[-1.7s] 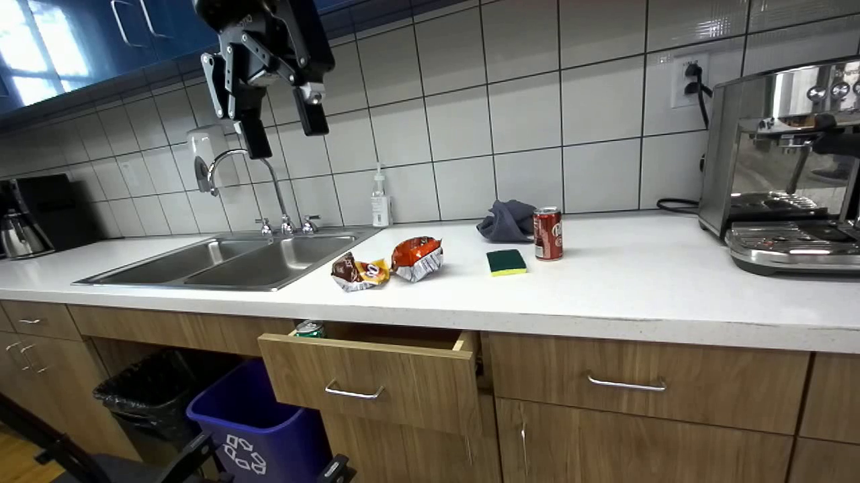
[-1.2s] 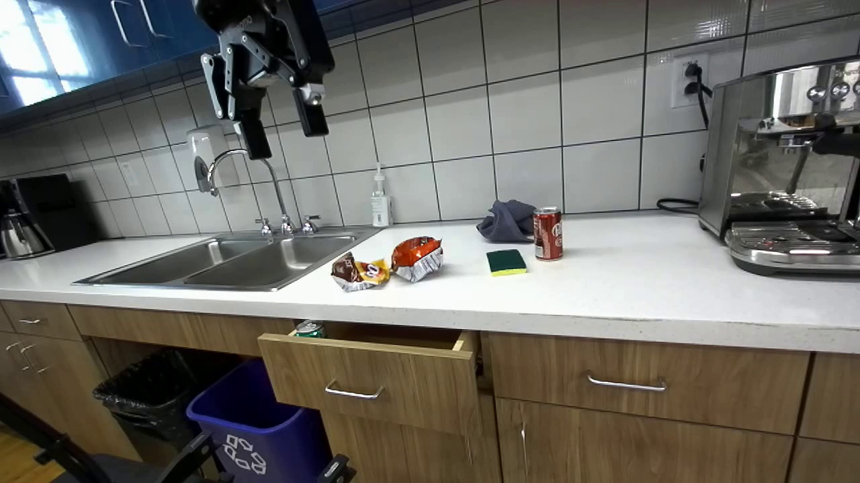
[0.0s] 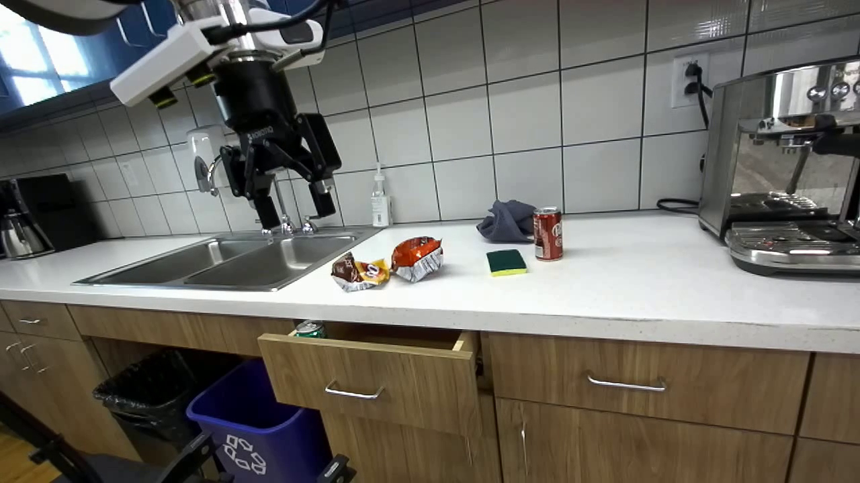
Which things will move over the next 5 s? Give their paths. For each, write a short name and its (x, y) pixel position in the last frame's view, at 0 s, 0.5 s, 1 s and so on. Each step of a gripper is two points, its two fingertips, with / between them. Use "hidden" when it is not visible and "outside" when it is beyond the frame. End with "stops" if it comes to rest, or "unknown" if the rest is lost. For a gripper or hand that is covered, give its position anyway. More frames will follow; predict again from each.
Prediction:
gripper: (329, 214)/(275, 226) (334, 241)/(283, 252) (336, 266)/(286, 275) (343, 282)/(294, 289) (344, 282)/(295, 289) (344, 284)/(294, 291) (353, 294)/(305, 299) (367, 301)/(321, 308) (369, 310)/(325, 317) (367, 318)/(323, 324) (368, 327)/(325, 331)

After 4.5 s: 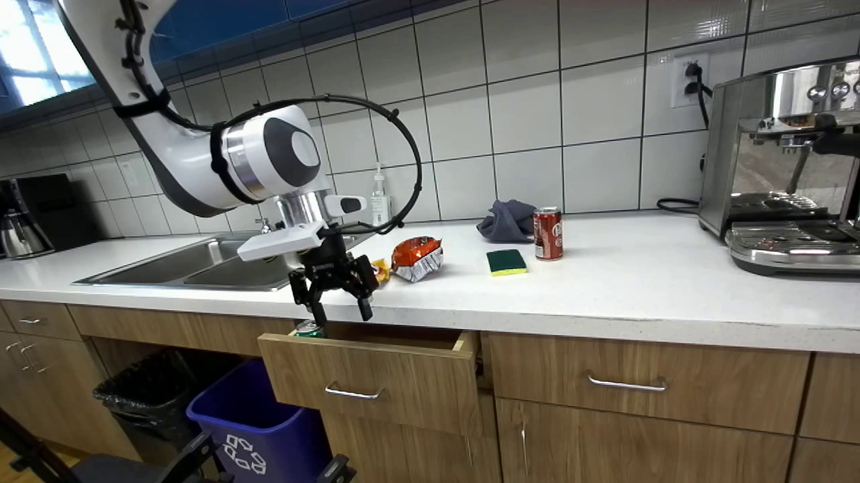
wooden drawer: (376, 369) (376, 369) (376, 369) (376, 369) (374, 371) (373, 372) (369, 376) (361, 384) (352, 394) (345, 400) (342, 403)
green soda can: (312, 343) (312, 343) (312, 343) (311, 344) (309, 346) (307, 348) (301, 353) (288, 364) (275, 376) (266, 382) (260, 387)
gripper: (367, 318)/(323, 325) (368, 327)/(326, 331) (371, 332)/(330, 334) (373, 335)/(334, 335) (371, 340)/(332, 341) (370, 342)/(331, 343) (363, 350)/(322, 351) (354, 362)/(311, 363) (345, 382)/(300, 382) (340, 393)/(294, 393) (337, 399)/(291, 397)

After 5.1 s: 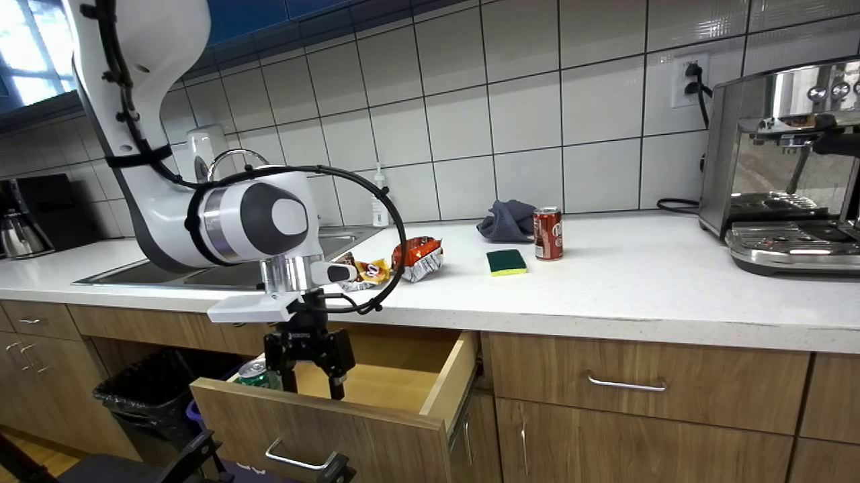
gripper: (337, 399)/(291, 397) (347, 387)/(302, 385) (372, 348)/(327, 348) (399, 312)/(355, 314) (416, 285)/(371, 290) (420, 266)/(376, 272) (424, 248)/(381, 255) (419, 246)/(379, 251) (406, 249)/(370, 251) (410, 248)/(376, 249) (412, 246)/(380, 245)

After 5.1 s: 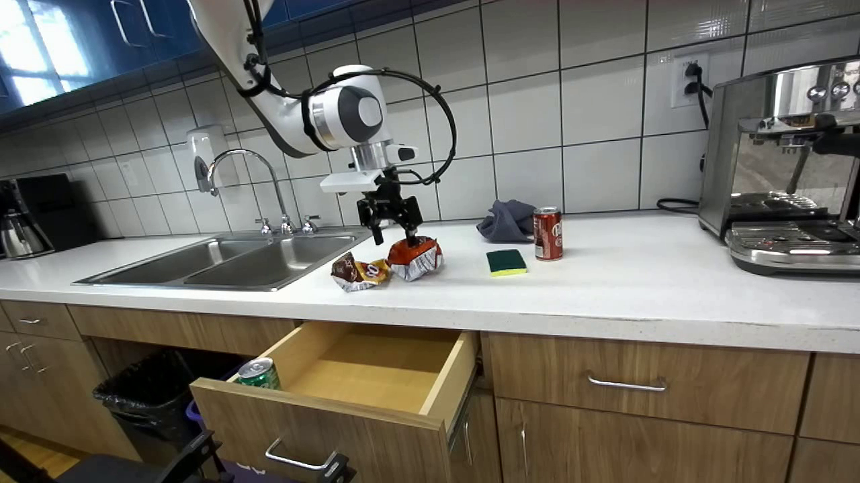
red chip bag: (415, 259) (417, 257) (417, 256) (418, 256) (415, 255) (413, 254) (412, 253) (417, 249) (419, 241) (412, 243) (404, 246)
gripper: (413, 246)/(381, 245) (415, 246)/(384, 244) (415, 244)/(385, 242) (417, 244)/(386, 242) (410, 248)/(396, 247) (403, 248)/(403, 248) (405, 247)/(405, 247) (411, 241)/(411, 241) (413, 234)/(412, 234) (406, 235)/(405, 235) (398, 236)/(397, 236)

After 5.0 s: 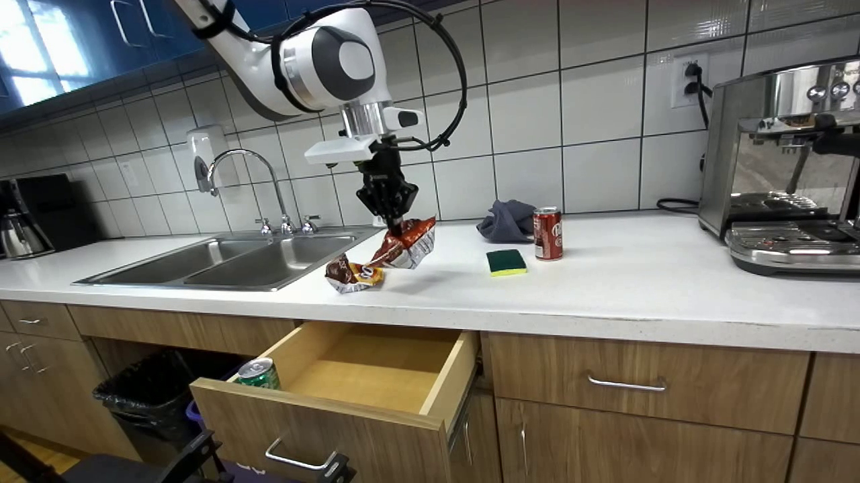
red chip bag: (404, 246) (397, 261) (390, 286) (382, 310) (377, 331) (379, 351) (388, 372) (397, 392) stops
gripper: (398, 236)/(397, 236) (390, 251)/(389, 251) (382, 276)/(382, 276) (374, 300)/(373, 300) (368, 319)/(367, 319) (368, 339)/(367, 339) (368, 358)/(367, 358) (380, 356)/(358, 359) (393, 317)/(345, 327) (390, 292)/(342, 303) (383, 277)/(335, 290)

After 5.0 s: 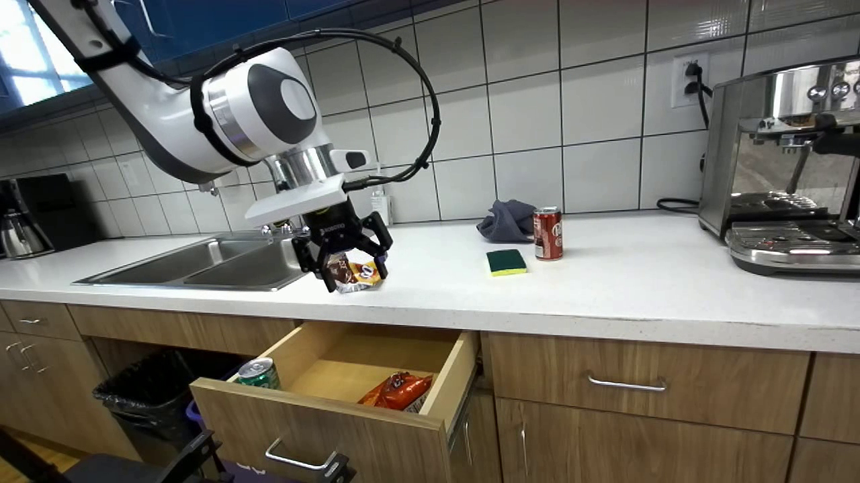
gripper: (383, 277)/(335, 290) (375, 261)/(329, 277) (371, 254)/(327, 270) (369, 253)/(329, 270) (372, 250)/(336, 268) (373, 252)/(339, 270) (370, 253)/(338, 271) (373, 250)/(341, 268) (375, 252)/(346, 269) (369, 261)/(358, 268) (364, 264)/(364, 264)

